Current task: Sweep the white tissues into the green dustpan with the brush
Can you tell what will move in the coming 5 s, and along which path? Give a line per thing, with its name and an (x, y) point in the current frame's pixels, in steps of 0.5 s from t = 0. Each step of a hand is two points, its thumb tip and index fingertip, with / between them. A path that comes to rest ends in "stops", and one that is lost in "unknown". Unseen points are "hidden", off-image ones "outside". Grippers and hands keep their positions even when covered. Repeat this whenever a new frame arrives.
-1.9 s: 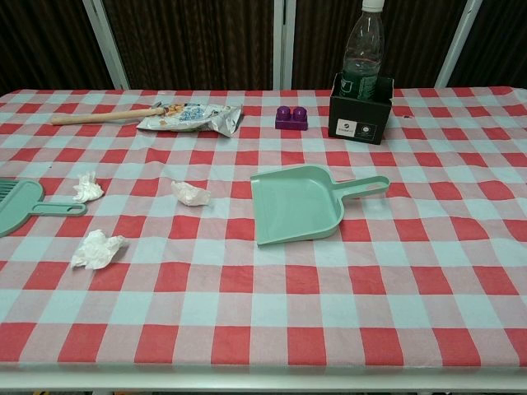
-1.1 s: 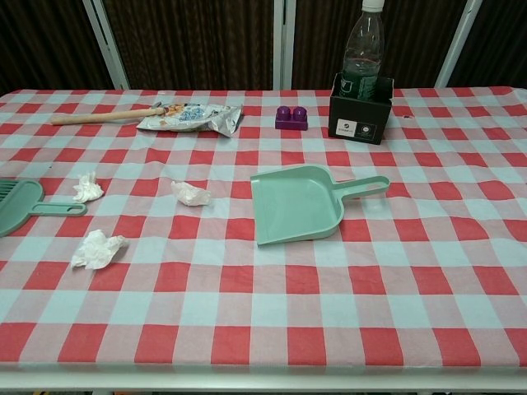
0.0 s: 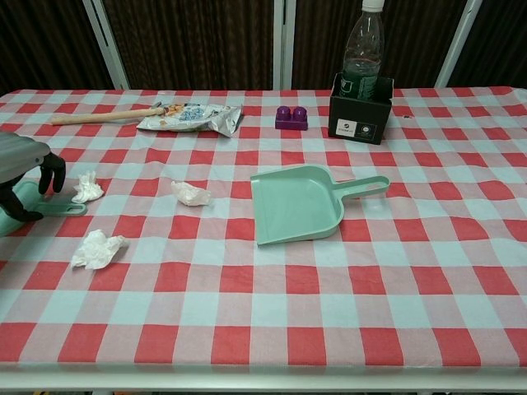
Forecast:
green hand brush: (15, 207) (13, 207) (13, 202) (11, 188) (9, 187) (9, 188) (9, 191) (11, 193) (16, 189) (59, 186) (114, 176)
green dustpan: (305, 202) (305, 202) (305, 202) (305, 202) (305, 202) (305, 202) (305, 202) (305, 202) (292, 189) (288, 189) (275, 197)
small crumpled white tissue: (87, 188) (87, 188) (87, 188) (87, 188) (87, 188) (86, 188) (86, 188) (86, 188) (86, 188) (93, 188) (125, 187)
left robot hand: (41, 216)/(58, 190) (41, 220)/(56, 197) (46, 213)/(54, 197) (44, 193)/(52, 177) (39, 190)/(47, 172) (37, 189)/(45, 170) (39, 193)/(47, 173) (41, 193)/(49, 174) (49, 184)/(57, 165) (89, 172)/(88, 160) (140, 154)/(138, 145)
right robot hand: outside outside outside outside outside (384, 190)/(361, 164) (367, 197)/(348, 178) (362, 199)/(346, 180) (350, 182)/(335, 163) (345, 178)/(331, 161) (331, 185)/(317, 168)

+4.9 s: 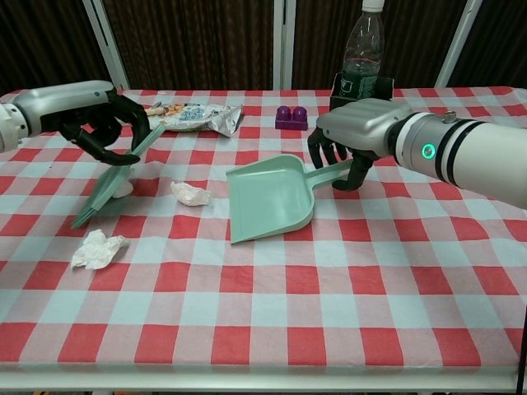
green hand brush: (112, 179) (124, 165) (107, 181) (120, 202) (165, 188) (180, 173) (195, 168) (229, 160) (241, 156) (198, 151) (139, 152)
green dustpan: (277, 196) (267, 201) (266, 203) (267, 205) (265, 204) (260, 199) (249, 194) (244, 195) (246, 195) (248, 198) (250, 202)
small crumpled white tissue: (120, 186) (144, 192) (154, 194) (154, 194) hidden (184, 191) (199, 189) hidden (249, 184) stops
oblong crumpled white tissue: (191, 193) (191, 193) (191, 193) (191, 193) (196, 192) (201, 191) (213, 188) (247, 185) (259, 185) stops
large crumpled white tissue: (98, 250) (110, 248) (114, 247) (130, 240) (166, 223) (183, 213) (196, 213) (234, 209) (250, 206) (254, 208) (256, 210)
left robot hand: (138, 159)/(136, 150) (145, 137)/(144, 127) (131, 155)/(127, 144) (147, 179)/(141, 167) (190, 164)/(183, 153) (201, 147)/(194, 138) (215, 141)/(208, 132) (250, 132)/(241, 124) (260, 124)/(251, 117) (219, 122)/(211, 113) (166, 132)/(162, 117)
right robot hand: (333, 184)/(319, 167) (323, 188)/(308, 171) (322, 189)/(306, 173) (323, 190)/(307, 174) (321, 190)/(305, 174) (315, 186)/(300, 170) (304, 183)/(290, 167) (297, 186)/(285, 170) (300, 187)/(287, 170) (309, 183)/(288, 156) (330, 170)/(298, 130)

